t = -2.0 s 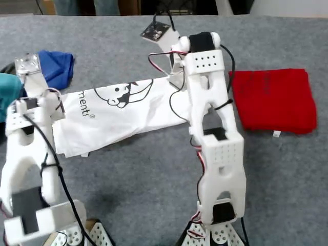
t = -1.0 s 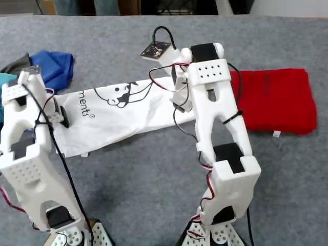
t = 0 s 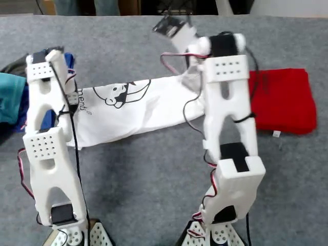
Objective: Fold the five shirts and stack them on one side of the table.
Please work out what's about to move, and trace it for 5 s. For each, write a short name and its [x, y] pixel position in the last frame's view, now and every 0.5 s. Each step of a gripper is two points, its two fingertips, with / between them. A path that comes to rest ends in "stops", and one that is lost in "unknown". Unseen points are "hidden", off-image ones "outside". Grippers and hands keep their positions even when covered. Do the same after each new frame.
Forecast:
white printed shirt: [131, 110] [143, 107] [158, 105] [167, 102] stops
left gripper: [71, 116]/[67, 117] [104, 99]/[99, 99] [153, 94]/[148, 93] [183, 93]/[178, 92] [191, 93]/[183, 92] [149, 77]/[138, 78] [119, 68]/[106, 70] [124, 77]/[111, 80] [129, 88]/[117, 89] [132, 95]/[123, 94] [132, 95]/[124, 94]
right gripper: [194, 92]/[202, 89] [240, 73]/[248, 70] [275, 77]/[283, 74] [293, 80]/[302, 77] [298, 82]/[306, 79] [241, 86]/[250, 82] [197, 90]/[208, 87] [197, 94]/[208, 91] [198, 91]/[209, 88] [200, 83]/[210, 81] [197, 88]/[207, 86]

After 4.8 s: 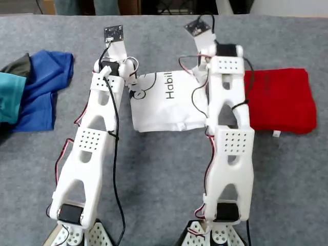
white printed shirt: [169, 101] [169, 101] [172, 103] [175, 104] [175, 104] [170, 101] [168, 100] [167, 99] [166, 97] [189, 89] [241, 85]
left gripper: [132, 95]/[124, 94] [132, 95]/[124, 94] [132, 90]/[124, 91] [130, 86]/[121, 87] [132, 75]/[122, 76] [132, 90]/[124, 89] [122, 83]/[114, 84] [111, 75]/[102, 76] [108, 74]/[99, 76] [105, 73]/[97, 75] [101, 73]/[93, 75]
right gripper: [201, 84]/[210, 82] [192, 95]/[202, 92] [200, 110]/[211, 106] [211, 110]/[221, 107] [215, 112]/[225, 109] [214, 112]/[225, 111] [196, 113]/[211, 112] [183, 114]/[199, 113] [186, 114]/[197, 112] [210, 100]/[217, 99] [262, 86]/[269, 87]

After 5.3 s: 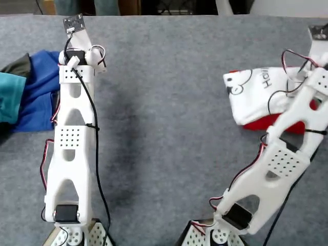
white printed shirt: [266, 93] [270, 97] [273, 100] stops
teal printed shirt: [9, 97] [9, 97] [9, 97] [9, 97] [10, 98] [74, 98] [122, 129] [137, 150] [137, 153] stops
left gripper: [101, 73]/[93, 75] [84, 74]/[73, 76] [66, 76]/[53, 78] outside outside [107, 93]/[100, 94] [125, 142]/[118, 139] [116, 174]/[105, 170] [81, 173]/[64, 173] [46, 171]/[24, 176] [39, 172]/[16, 177]
right gripper: [294, 95]/[301, 96] [301, 95]/[309, 97] [307, 95]/[316, 97] [282, 81]/[295, 83] [256, 76]/[268, 78] [258, 75]/[269, 77] [244, 81]/[256, 82] [207, 93]/[219, 91] [160, 105]/[173, 102] [114, 117]/[126, 113] [111, 113]/[116, 110]

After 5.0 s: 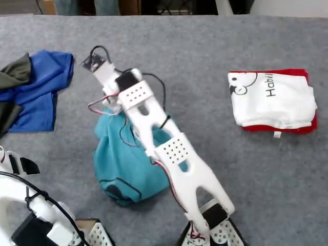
teal printed shirt: [136, 155] [133, 131] [81, 87] [93, 119] [100, 133] [105, 134] [109, 136] stops
left gripper: [39, 172]/[16, 177] [45, 166]/[22, 173] [15, 163]/[1, 173] [9, 161]/[0, 172] [25, 160]/[17, 167] [55, 158]/[45, 159] [85, 157]/[72, 150] [85, 147]/[73, 140] [76, 135]/[68, 129] [75, 126]/[63, 121] [83, 124]/[56, 116]
right gripper: [111, 113]/[116, 110] [112, 51]/[117, 47] [19, 14]/[30, 7] [101, 42]/[109, 37] [145, 62]/[151, 59] [162, 77]/[168, 74] [180, 92]/[185, 90] [183, 95]/[189, 93] stops

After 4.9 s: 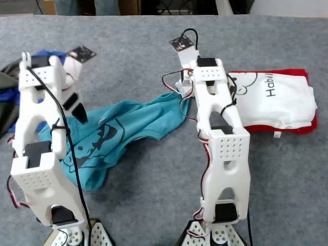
teal printed shirt: [109, 136] [109, 136] [109, 136] [109, 136] [109, 136] [109, 136] [108, 136] [112, 132] [138, 118] [164, 105] [173, 105]
left gripper: [85, 123]/[57, 116] [73, 130]/[52, 118] [70, 131]/[55, 117] [72, 137]/[59, 118] [76, 147]/[64, 119] [76, 142]/[65, 120] [73, 131]/[69, 122] [60, 122]/[57, 120] [39, 130]/[37, 129] [17, 137]/[16, 139] [1, 133]/[0, 135]
right gripper: [183, 95]/[189, 93] [183, 95]/[189, 93] [183, 95]/[189, 93] [183, 95]/[189, 93] [183, 95]/[189, 93] [183, 95]/[189, 93] [183, 95]/[189, 93] [191, 89]/[197, 87] [231, 57]/[239, 56] [271, 25]/[281, 25] [283, 0]/[296, 0]

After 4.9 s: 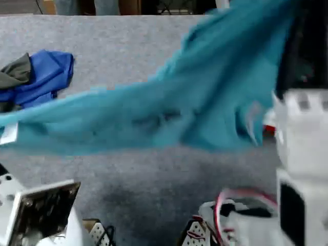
teal printed shirt: [184, 95] [148, 112] [143, 93] [143, 104] [143, 120] [145, 122] [146, 125] stops
left gripper: [0, 143]/[0, 146] [17, 88]/[13, 90] [39, 57]/[33, 60] [48, 83]/[43, 85] [64, 123]/[59, 124] [76, 145]/[70, 146] [87, 168]/[82, 167] [88, 172]/[79, 167] [75, 144]/[64, 144] [68, 126]/[56, 128] [71, 119]/[60, 122]
right gripper: [302, 0]/[315, 0] [217, 0]/[228, 0] [177, 0]/[183, 0] [178, 30]/[183, 29] [188, 82]/[194, 80] [202, 100]/[207, 97] [215, 118]/[221, 115] [208, 125]/[218, 124] [200, 118]/[211, 116] [192, 117]/[203, 113] [185, 124]/[196, 120]

